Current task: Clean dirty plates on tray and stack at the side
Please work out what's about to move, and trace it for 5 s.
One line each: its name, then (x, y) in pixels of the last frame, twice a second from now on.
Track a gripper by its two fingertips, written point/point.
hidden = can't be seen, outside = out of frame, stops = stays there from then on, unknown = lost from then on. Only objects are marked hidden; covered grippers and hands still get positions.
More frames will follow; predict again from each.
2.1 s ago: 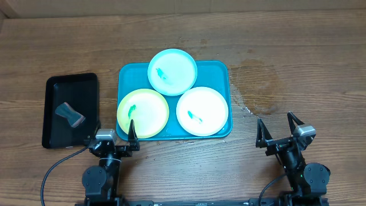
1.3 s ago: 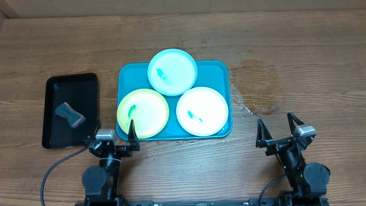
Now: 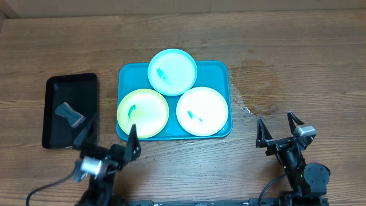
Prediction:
dark green sponge: (70, 114) hidden (70, 114) (70, 114) (70, 114) (70, 115) (70, 116) (69, 117) (70, 118) (67, 113) (69, 104)
robot's left gripper: (94, 113)/(131, 123) (69, 61)/(110, 62) (42, 80)/(70, 60) (47, 109)/(67, 88) (57, 123)/(72, 106) (67, 114)/(69, 113) (66, 131)/(84, 112) (72, 126)/(81, 116) (70, 117)/(74, 114) (55, 99)/(55, 99) (70, 102)/(70, 102)

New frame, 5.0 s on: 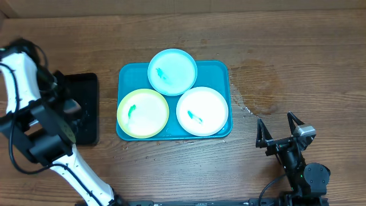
dark green sponge: (69, 104) (99, 106) (130, 107) (141, 111) stops
robot's left gripper: (70, 102)/(70, 102) (58, 88)/(58, 88) (129, 97)/(129, 97) (144, 107)/(145, 106) (137, 112)/(148, 109) (98, 84)/(125, 70) (99, 85)/(125, 71) (99, 87)/(125, 72) stops
robot's right gripper: (259, 119)/(288, 113) (259, 119)/(288, 113) (259, 119)/(288, 113) (259, 119)/(288, 113) (259, 119)/(288, 113) (260, 118)/(288, 109) (277, 133)/(296, 110) (245, 74)/(261, 69) (173, 109)/(199, 107) (158, 101)/(171, 98) (159, 108)/(172, 106)

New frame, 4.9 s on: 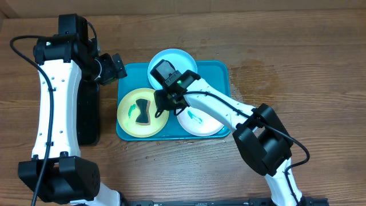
dark green sponge: (143, 112) (143, 112) (143, 112) (143, 112) (143, 112) (143, 113) (129, 107) (149, 101) (136, 105) (133, 105) (133, 119)
robot's left gripper: (99, 88)/(125, 74) (104, 89)/(128, 79) (126, 107)/(145, 100) (133, 108)/(142, 105) (138, 110)/(150, 106) (143, 112)/(143, 112) (128, 105)/(128, 105) (151, 100)/(151, 100) (123, 106)/(123, 106) (140, 102)/(140, 102) (133, 120)/(133, 120)
robot's right gripper: (159, 107)/(172, 104) (162, 113)/(169, 112) (165, 115)/(171, 114) stops

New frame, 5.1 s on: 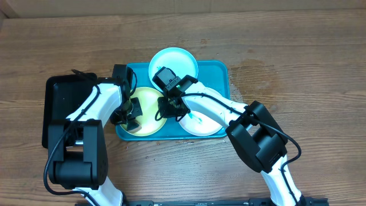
dark green sponge: (133, 121) (98, 87) (65, 97) (58, 100) (60, 99) stops
yellow plate: (142, 112) (144, 107) (152, 81) (160, 67) (181, 63) (239, 75) (265, 84) stops
light blue plate: (173, 71) (173, 71) (173, 71) (173, 71) (173, 71) (173, 71) (173, 71) (173, 71) (173, 71) (169, 75) (161, 83)
robot's left gripper: (129, 120)/(129, 120) (96, 82)/(96, 82) (53, 93)/(53, 93) (51, 95)/(51, 95) (53, 94)/(53, 94) stops
robot's right gripper: (168, 114)/(171, 113) (171, 104)/(171, 104) (170, 72)/(170, 71) (159, 67)/(159, 67) (193, 62)/(193, 62) (278, 77)/(278, 77) (290, 86)/(295, 88) (244, 67)/(256, 70) (188, 62)/(202, 58) (189, 69)/(196, 67) (172, 81)/(181, 77)

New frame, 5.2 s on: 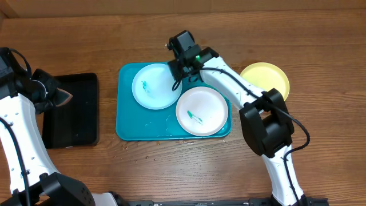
dark green sponge: (62, 97) (65, 96) (105, 92) (130, 96) (148, 104) (138, 92) (149, 90) (152, 91) (150, 93) (136, 98) (147, 97)
light blue plate: (157, 86) (156, 87) (150, 100) (148, 104) (150, 102) stops
robot's left gripper: (55, 91)/(55, 91) (59, 89)/(59, 89) (101, 79)/(102, 79) (146, 91)/(146, 91) (146, 100)/(146, 100) (133, 90)/(133, 90) (150, 90)/(152, 90) (140, 89)/(155, 88) (150, 94)/(152, 94) (131, 106)/(131, 106) (149, 93)/(149, 93)
robot's right gripper: (173, 71)/(184, 66) (178, 82)/(180, 81) (171, 99)/(171, 99) (173, 98)/(173, 98) stops

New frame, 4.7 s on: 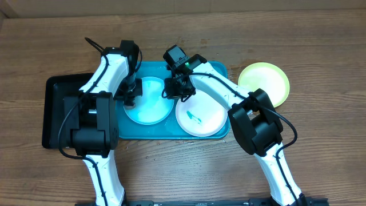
dark green sponge: (130, 101) (158, 95) (137, 106) (113, 84) (77, 84) (59, 90) stops
light blue plate: (149, 101) (149, 100) (150, 100) (150, 86) (137, 65) (144, 68) (174, 62) (209, 43) (222, 35) stops
robot's left gripper: (129, 99)/(129, 99) (161, 99)/(161, 99) (133, 106)/(133, 106) (119, 82)/(120, 82) (70, 83)/(70, 83) (58, 89)/(58, 88) stops
robot's right gripper: (174, 97)/(174, 97) (174, 96)/(174, 96) (175, 96)/(175, 96) (177, 89)/(177, 89) (154, 50)/(154, 50) (150, 68)/(150, 68) (218, 48)/(220, 48) (291, 67)/(291, 68) (245, 31)/(262, 36) (227, 47)/(241, 54) (231, 43)/(242, 50)

